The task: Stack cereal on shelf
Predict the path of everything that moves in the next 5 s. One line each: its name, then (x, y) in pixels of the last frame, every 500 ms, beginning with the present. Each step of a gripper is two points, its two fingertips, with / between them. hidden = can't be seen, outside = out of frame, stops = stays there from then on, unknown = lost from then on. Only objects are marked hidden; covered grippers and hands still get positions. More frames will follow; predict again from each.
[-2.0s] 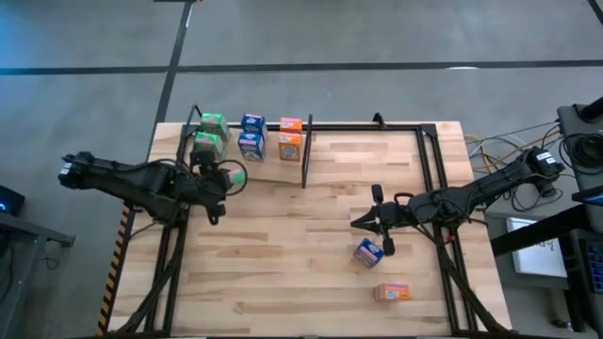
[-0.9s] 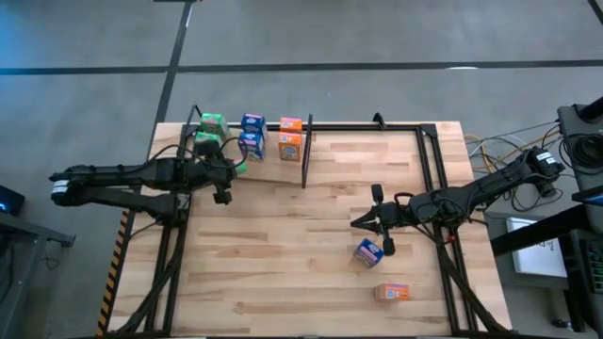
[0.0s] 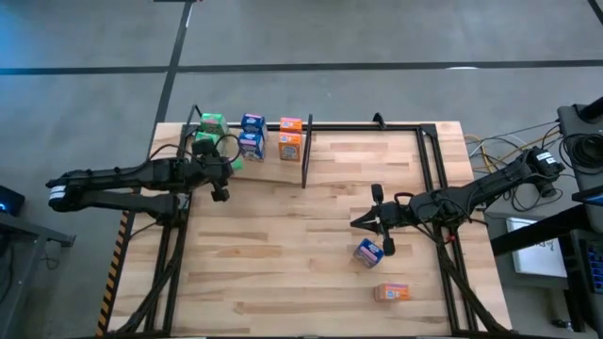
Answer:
robot's left gripper: (229, 159)/(232, 169) (228, 157)/(232, 169) (226, 155)/(230, 168) (227, 157)/(229, 167) (229, 155)/(231, 166) (229, 155)/(231, 166) (228, 154)/(231, 164) (230, 155)/(232, 166) (239, 147)/(245, 157) (250, 159)/(250, 159) (244, 163)/(244, 163)

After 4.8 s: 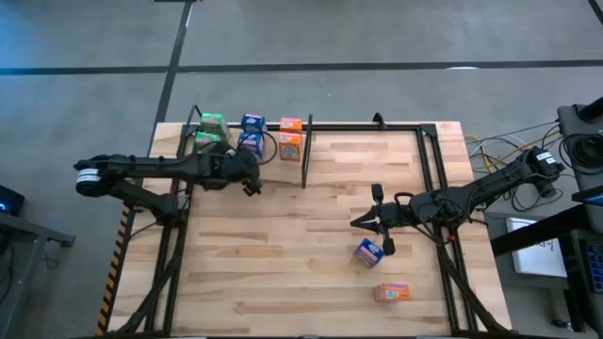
robot's left gripper: (248, 162)/(249, 163) (242, 163)/(242, 163) (239, 164)/(239, 164) (251, 161)/(251, 161) (242, 153)/(242, 153) (246, 154)/(246, 154) (243, 180)/(243, 180) (225, 179)/(225, 179) (222, 170)/(222, 170) stops
robot's right gripper: (350, 225)/(350, 225) (350, 225)/(350, 225) (350, 225)/(350, 225) (350, 225)/(350, 225) (352, 223)/(352, 223) (359, 214)/(359, 214) stops

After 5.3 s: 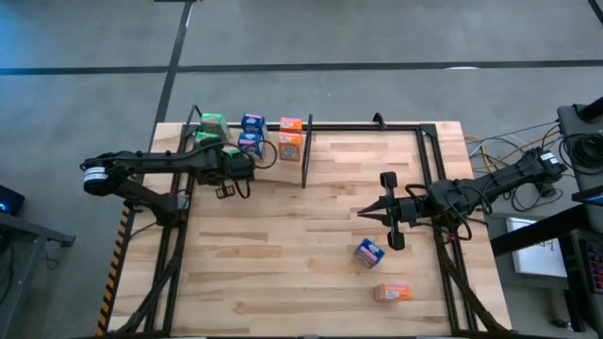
green cereal box: (226, 162) (216, 162) (214, 162) (211, 162) (209, 162) stops
robot's left gripper: (221, 164)/(221, 164) (246, 162)/(246, 162) (257, 163)/(257, 163) (246, 159)/(246, 159) (239, 159)/(239, 159) (233, 162)/(233, 162) (228, 159)/(228, 159) (224, 155)/(224, 155) (219, 153)/(219, 153) (216, 153)/(216, 153) (214, 153)/(214, 153)

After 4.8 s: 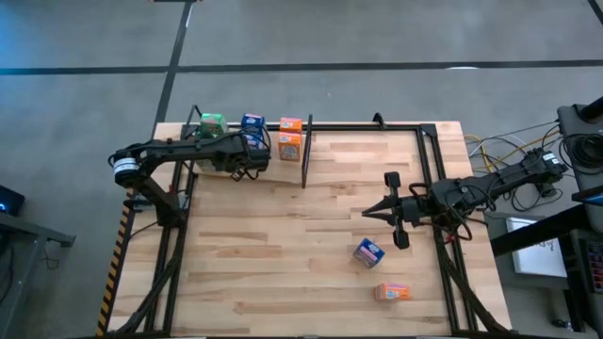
blue cereal box: (368, 253) (368, 253) (368, 253) (368, 253) (368, 253) (368, 253) hidden hidden hidden hidden (303, 221)
robot's left gripper: (215, 153)/(215, 153) (215, 153)/(215, 153) (235, 152)/(235, 152) (255, 178)/(255, 178) (249, 174)/(249, 174) (247, 173)/(247, 173) (248, 173)/(248, 173) (248, 173)/(248, 173) (248, 173)/(248, 173) (248, 173)/(248, 173) (242, 169)/(242, 169)
robot's right gripper: (362, 215)/(362, 214) (362, 215)/(362, 214) (361, 211)/(361, 211) (351, 203)/(351, 203) (354, 210)/(354, 210) (371, 238)/(371, 238) (372, 260)/(381, 250) (365, 261)/(378, 247) (367, 258)/(374, 250) (351, 251)/(356, 244) (302, 217)/(305, 209)

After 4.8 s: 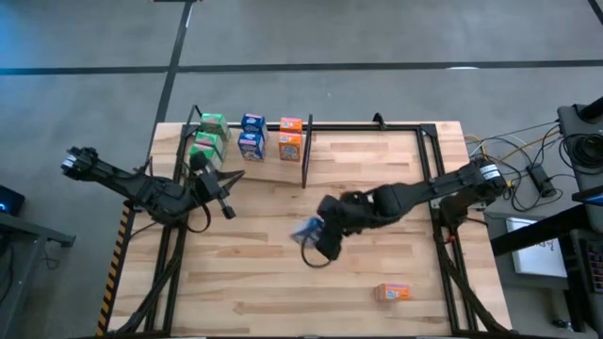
blue cereal box: (309, 232) (293, 206) (276, 179) (266, 164) (265, 165) (269, 166) (275, 167) (282, 169) stops
robot's left gripper: (245, 171)/(245, 171) (238, 166)/(238, 166) (237, 165)/(237, 165) (237, 165)/(237, 165) (237, 165)/(237, 165) (237, 165)/(237, 165) (237, 165)/(237, 165) (237, 165)/(237, 165) (240, 167)/(240, 167) (253, 175)/(253, 175) (272, 185)/(273, 185)
robot's right gripper: (318, 235)/(322, 227) (294, 185)/(297, 177) (284, 163)/(286, 155) (273, 167)/(275, 159) (272, 168)/(274, 160) (271, 167)/(272, 159) (269, 167)/(271, 157) (267, 166)/(268, 155) (273, 177)/(274, 166) (294, 196)/(294, 187) (325, 194)/(326, 185)

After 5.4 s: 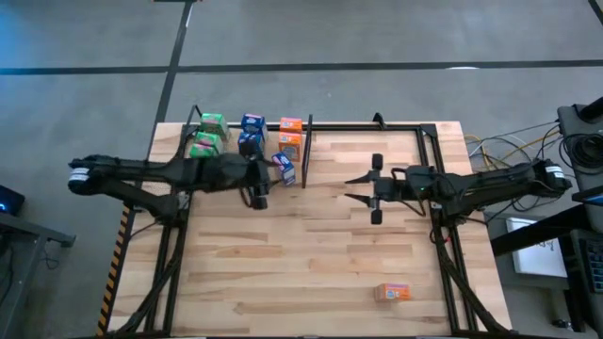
robot's left gripper: (281, 166)/(283, 178) (283, 156)/(281, 172) stops

